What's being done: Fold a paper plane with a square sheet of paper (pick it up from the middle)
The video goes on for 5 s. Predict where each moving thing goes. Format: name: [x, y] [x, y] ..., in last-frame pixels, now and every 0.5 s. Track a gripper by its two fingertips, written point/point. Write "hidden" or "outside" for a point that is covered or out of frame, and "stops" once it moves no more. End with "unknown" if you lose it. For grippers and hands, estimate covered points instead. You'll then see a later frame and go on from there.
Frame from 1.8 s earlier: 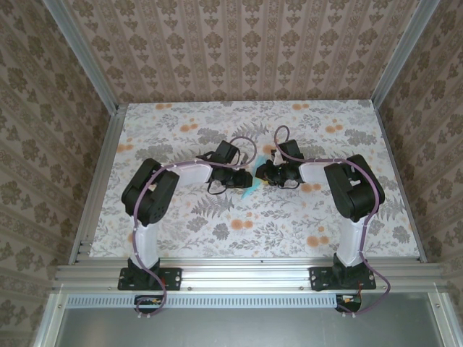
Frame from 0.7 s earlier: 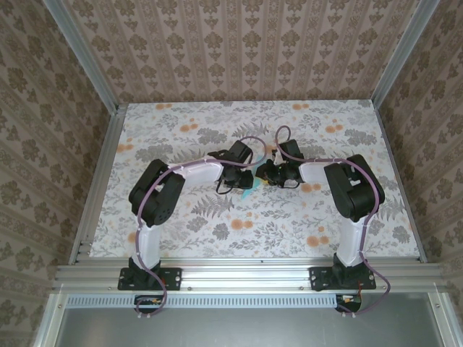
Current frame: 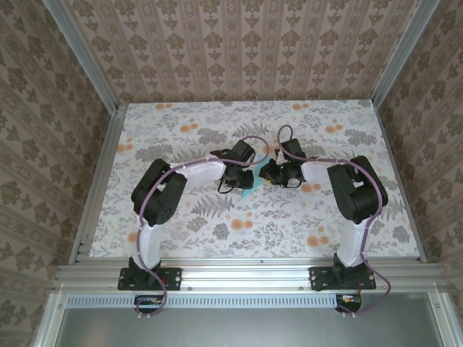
robot's left gripper: [243, 185]/[248, 185] [243, 184]/[249, 185] [241, 183]/[247, 183] [241, 183]/[247, 183] [235, 184]/[244, 185] [231, 190]/[243, 191] [240, 189]/[246, 190] stops
robot's right gripper: [260, 176]/[262, 177] [260, 175]/[262, 176] [257, 172]/[261, 174] [256, 176]/[259, 179] [256, 177]/[256, 177] [256, 177]/[256, 177] [256, 176]/[256, 176] [255, 175]/[255, 175] [253, 173]/[256, 175] [250, 175]/[252, 177] [252, 178]/[253, 179]

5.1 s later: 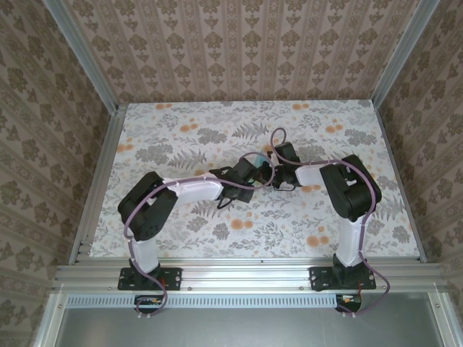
robot's left gripper: [240, 189]/[247, 192] [235, 183]/[242, 182] [239, 187]/[246, 187] [242, 186]/[247, 187] [244, 185]/[244, 185] [243, 182]/[243, 182] [236, 185]/[244, 190] [232, 176]/[240, 177] [242, 176]/[246, 175] [244, 178]/[247, 178] [245, 179]/[248, 179]
robot's right gripper: [252, 178]/[253, 178] [251, 177]/[252, 178] [251, 177]/[252, 178] [251, 176]/[252, 178] [253, 169]/[254, 171] stops

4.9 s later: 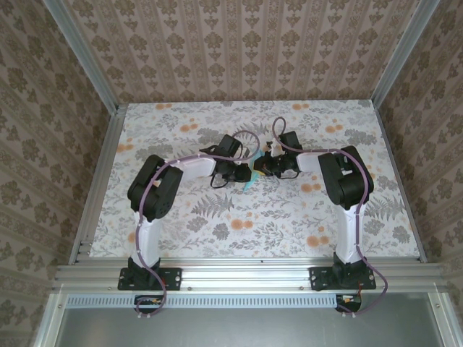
robot's left gripper: [246, 179]/[249, 179] [241, 178]/[249, 179] [243, 178]/[251, 180] [243, 178]/[247, 180] [242, 177]/[244, 178] [243, 177]/[243, 177] [243, 177]/[244, 177] [241, 176]/[249, 180] [238, 168]/[247, 169] [243, 175]/[248, 175] [245, 176]/[250, 176]

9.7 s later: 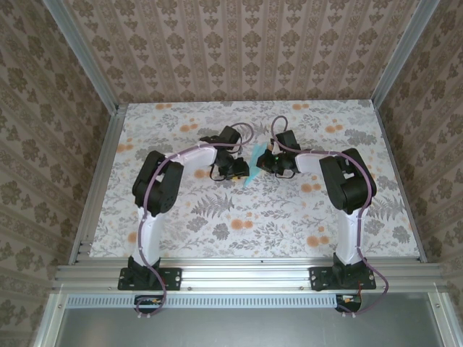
robot's left gripper: [239, 178]/[246, 176] [244, 178]/[248, 176] [244, 175]/[249, 174] [246, 178]/[249, 177] [247, 180]/[249, 180] [246, 180]/[249, 180] [246, 180]/[249, 180] [246, 180]/[249, 180] [244, 172]/[247, 172] [251, 176]/[252, 176] [251, 181]/[252, 181]

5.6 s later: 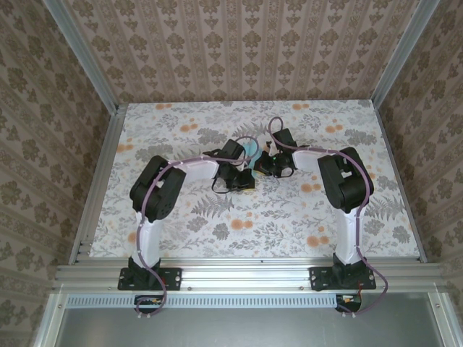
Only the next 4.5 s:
turquoise folded paper: [251, 159] [247, 168] [244, 171] [241, 171] [242, 171] [242, 172] [241, 172] [241, 172] [243, 175] [245, 177]
robot's left gripper: [251, 189]/[253, 189] [235, 183]/[240, 182] [232, 185]/[238, 183] [227, 172]/[231, 171] [222, 180]/[230, 178] [228, 181]/[238, 178] [234, 183]/[239, 182] [232, 183]/[233, 183] [239, 182]/[239, 182] [235, 186]/[235, 186]
robot's right gripper: [255, 170]/[256, 171] [248, 179]/[249, 180] [249, 165]/[255, 169] [247, 167]/[257, 170] [243, 162]/[249, 163] [244, 165]/[249, 166] [245, 165]/[249, 166] [247, 168]/[251, 170] [254, 156]/[259, 158] [255, 164]/[258, 165]

